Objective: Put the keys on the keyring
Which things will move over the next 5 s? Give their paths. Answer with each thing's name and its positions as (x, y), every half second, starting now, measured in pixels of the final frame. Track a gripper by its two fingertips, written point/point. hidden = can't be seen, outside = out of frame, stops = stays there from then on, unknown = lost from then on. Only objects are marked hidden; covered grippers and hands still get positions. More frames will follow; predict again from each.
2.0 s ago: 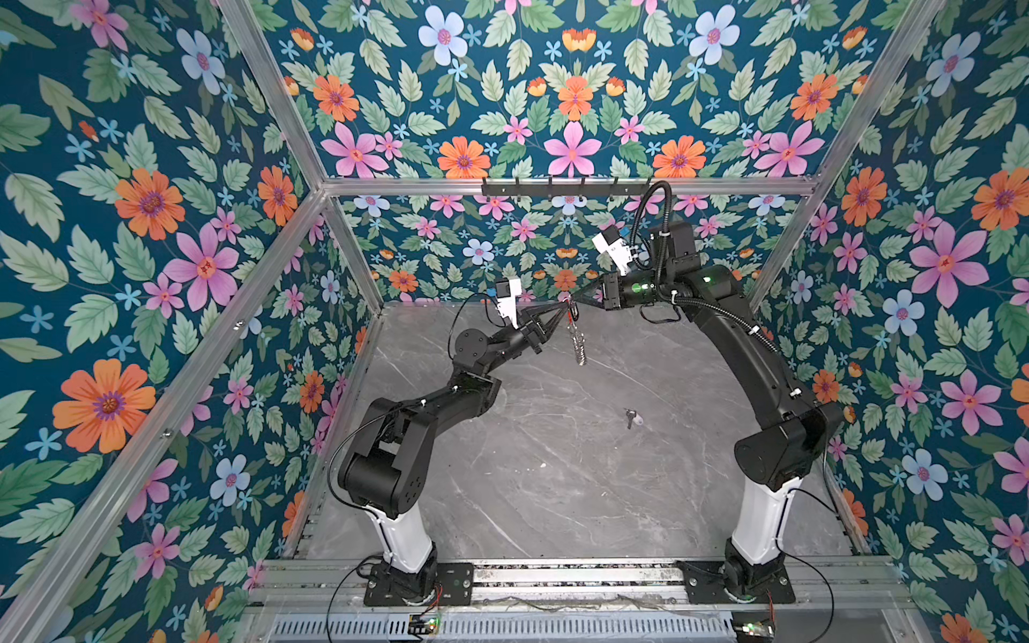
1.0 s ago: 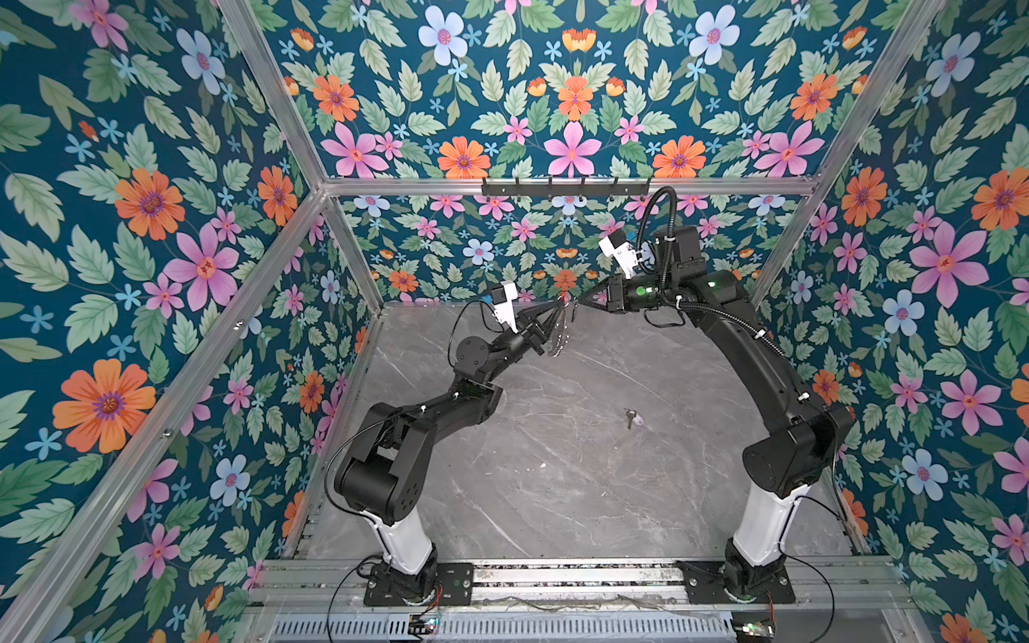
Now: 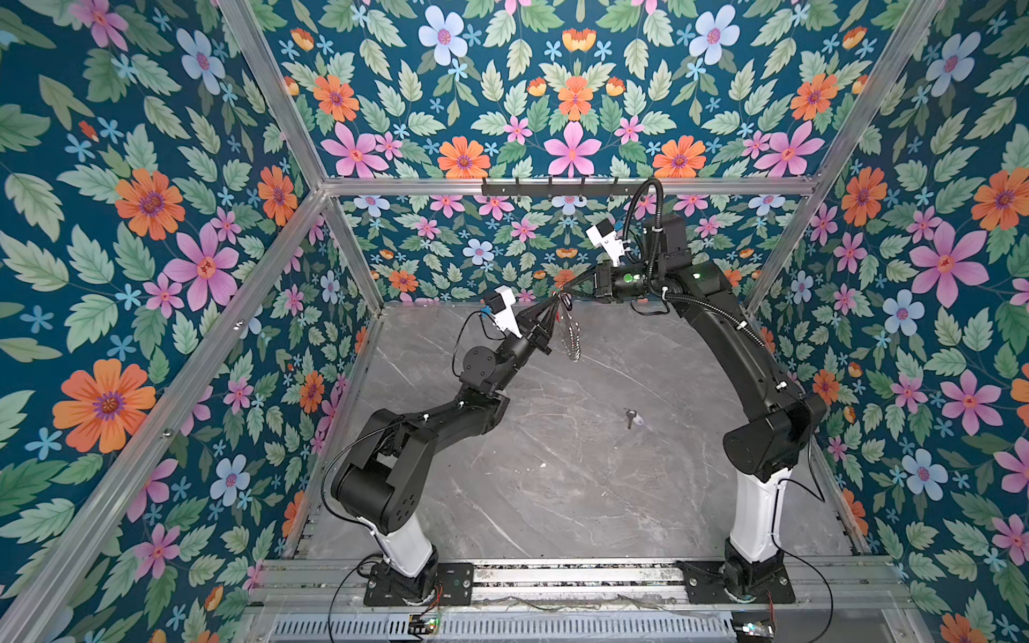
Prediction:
robot's right gripper: (565, 287)/(565, 287) (564, 291)/(564, 291) (567, 296)/(567, 296) (568, 297)/(568, 297) (582, 287)/(586, 290) (573, 286)/(577, 287) stops

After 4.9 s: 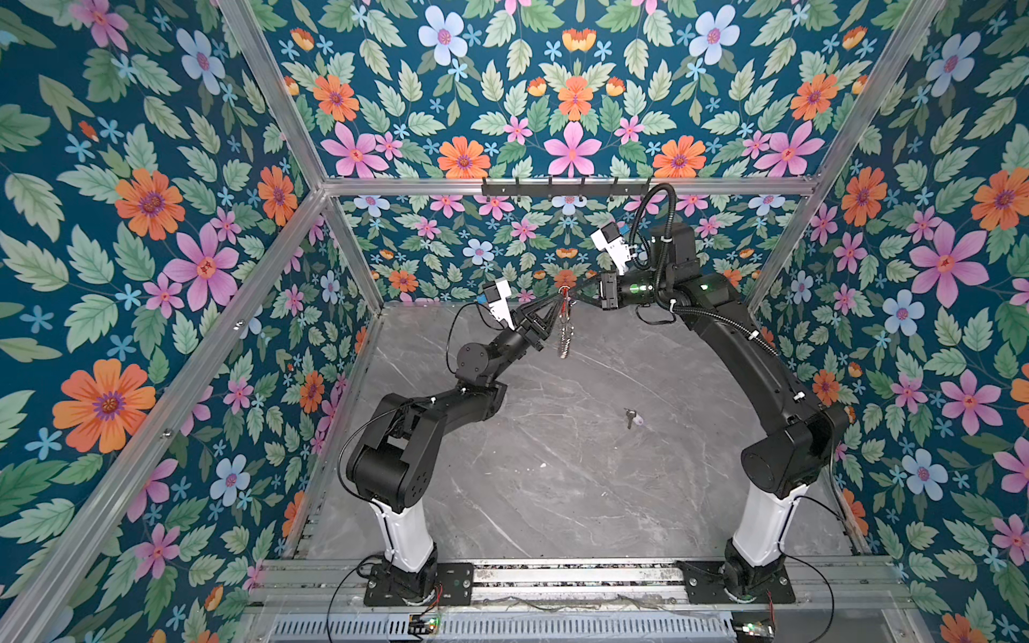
metal keyring with red grip: (564, 328) (566, 331) (572, 340) (568, 352) (559, 346) (563, 348) (565, 348) (560, 339) (561, 329) (561, 338) (561, 323)
black-headed key: (571, 297) (574, 301) (576, 316) (572, 326) (572, 334) (572, 334) (571, 332) (564, 324) (566, 319) (563, 317) (566, 301)
robot's left gripper: (559, 294)/(560, 295) (555, 298)/(559, 300) (560, 305)/(566, 312) (560, 312)/(565, 320) (565, 317)/(567, 322) (567, 320)/(567, 320) (563, 321)/(563, 321) (557, 312)/(557, 312) (557, 304)/(557, 304) (555, 302)/(555, 302) (558, 296)/(558, 296)
robot's right gripper: (570, 292)/(570, 292) (576, 290)/(576, 290) (577, 313)/(577, 313) (574, 322)/(574, 322) (570, 322)/(570, 322) (571, 322)/(571, 322) (569, 323)/(569, 323) (565, 320)/(574, 314) (587, 296)/(593, 297) (580, 292)/(583, 293) (570, 294)/(574, 295)

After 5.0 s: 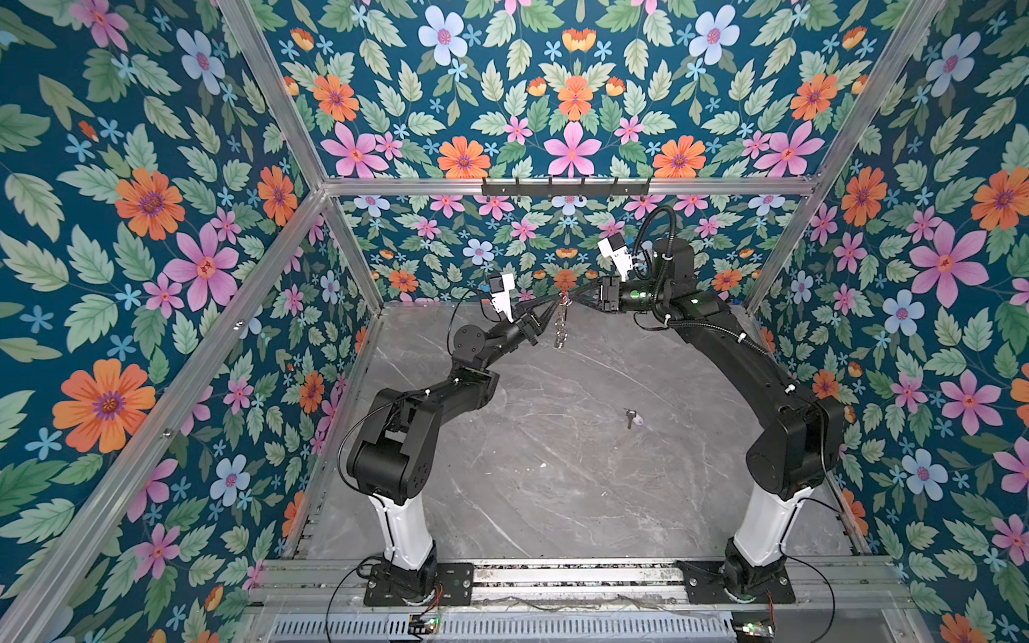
black-headed key: (566, 301) (568, 297) (569, 297) (570, 298) (570, 299) (568, 304) (569, 312) (571, 310) (571, 304) (571, 310) (576, 320)

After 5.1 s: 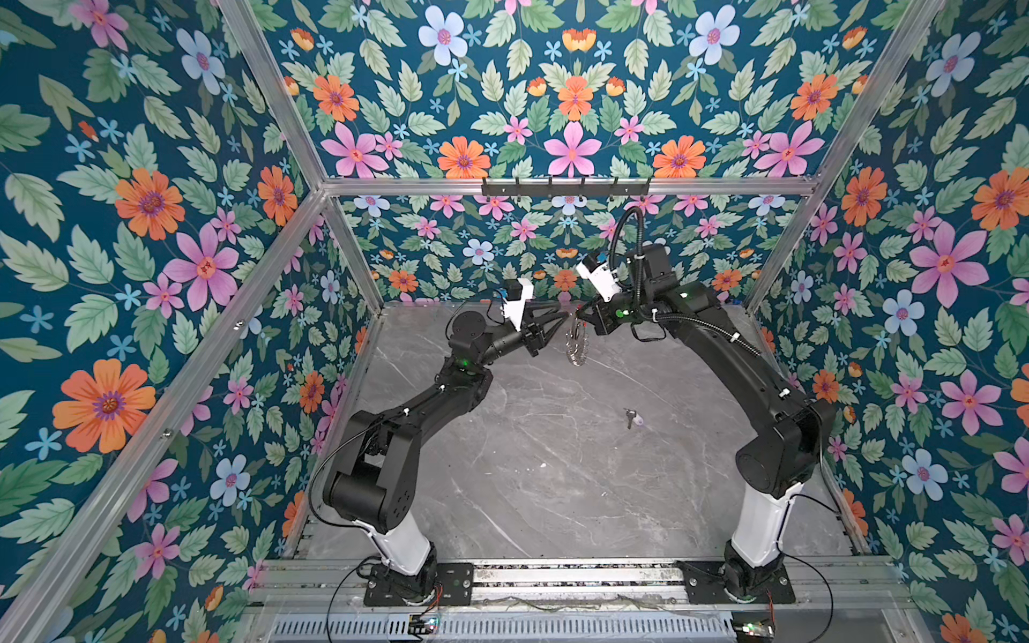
metal keyring with red grip: (576, 342) (572, 363) (570, 361) (568, 359) (566, 356) (563, 343) (559, 337) (557, 339) (566, 335) (549, 324) (575, 339)
black-headed key: (577, 322) (574, 354) (573, 351) (573, 348) (572, 340) (570, 329) (568, 325) (565, 322) (566, 318) (565, 311) (574, 323)
robot's left gripper: (559, 305)/(566, 313) (567, 322)/(571, 332) (569, 329)/(572, 337) (570, 333)/(570, 333) (567, 328)/(567, 328) (562, 314)/(562, 314) (562, 310)/(562, 310) stops
robot's right gripper: (578, 313)/(578, 313) (576, 341)/(576, 341) (571, 337)/(571, 337) (573, 335)/(573, 335) (573, 327)/(575, 324) (571, 320)/(577, 317) (570, 309)/(574, 307) (569, 309)/(570, 309) (569, 311)/(569, 311) (562, 311)/(564, 310) (580, 304)/(586, 302)

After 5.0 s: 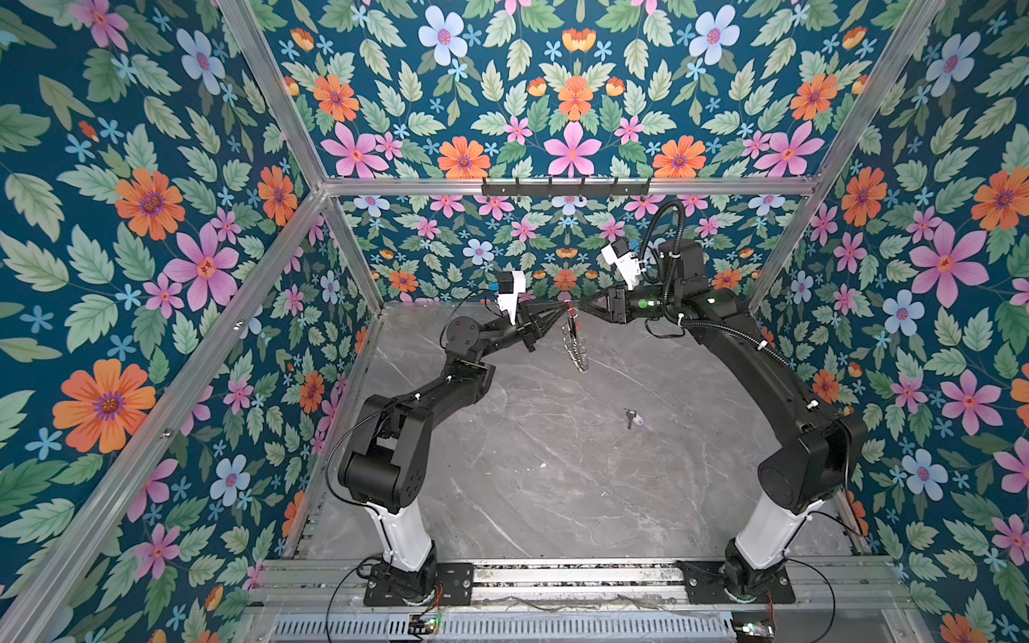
metal keyring with red grip: (576, 339) (568, 337) (559, 334) (557, 333) (565, 338) (571, 351) (572, 360) (568, 359) (568, 358) (566, 353) (565, 342)
robot's left gripper: (566, 304)/(566, 304) (566, 306)/(566, 306) (566, 304)/(566, 304) (566, 303)/(566, 303) (562, 308)/(567, 316) (560, 321)/(564, 329) (564, 324)/(566, 329) (566, 323)/(568, 329) (570, 329)/(570, 329) (566, 327)/(566, 327) (562, 311)/(562, 311)
robot's right gripper: (579, 305)/(585, 303) (575, 296)/(576, 296) (570, 302)/(572, 301) (571, 303)/(571, 303) (575, 306)/(575, 306) (576, 324)/(576, 324) (575, 333)/(575, 333) (572, 332)/(573, 332) (572, 331)/(573, 331) (576, 324)/(579, 321) (577, 315)/(583, 313)

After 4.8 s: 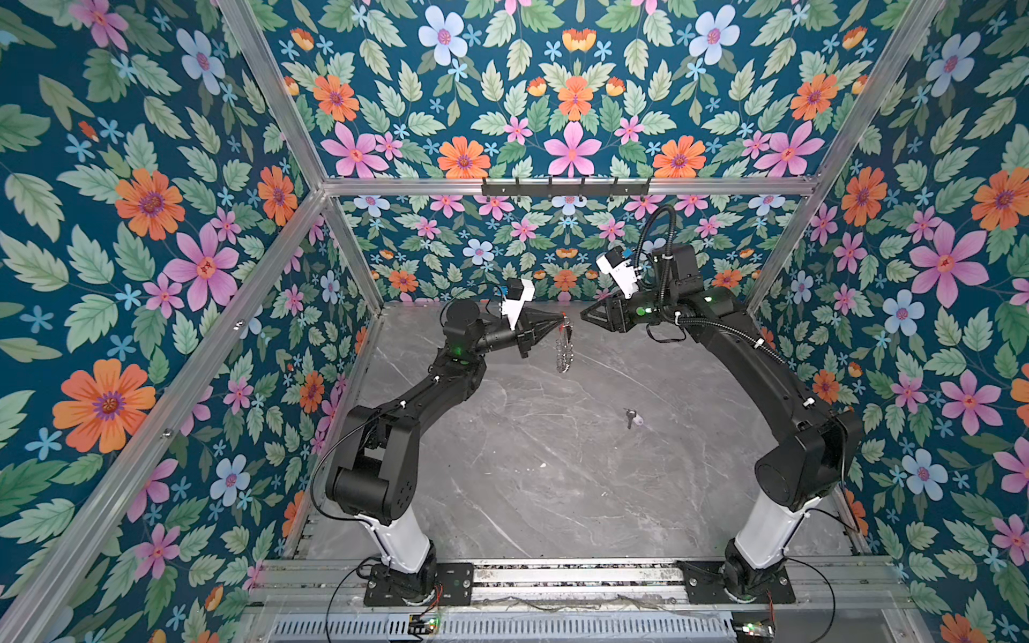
robot's left gripper: (563, 318)/(563, 318) (561, 304)/(561, 304) (559, 300)/(559, 300) (558, 297)/(558, 297) (558, 297)/(558, 297) (558, 298)/(558, 298) (559, 298)/(559, 298) (559, 297)/(559, 298) (556, 306)/(561, 315) (562, 322)/(564, 327) (565, 325)/(568, 332)
robot's right gripper: (581, 315)/(588, 312) (572, 309)/(576, 307) (570, 301)/(570, 300) (569, 306)/(569, 305) (573, 300)/(577, 299) (570, 297)/(573, 295) (566, 300)/(567, 299) (566, 300)/(566, 300) (570, 312)/(571, 312) (570, 333)/(570, 333) (570, 336)/(570, 335)

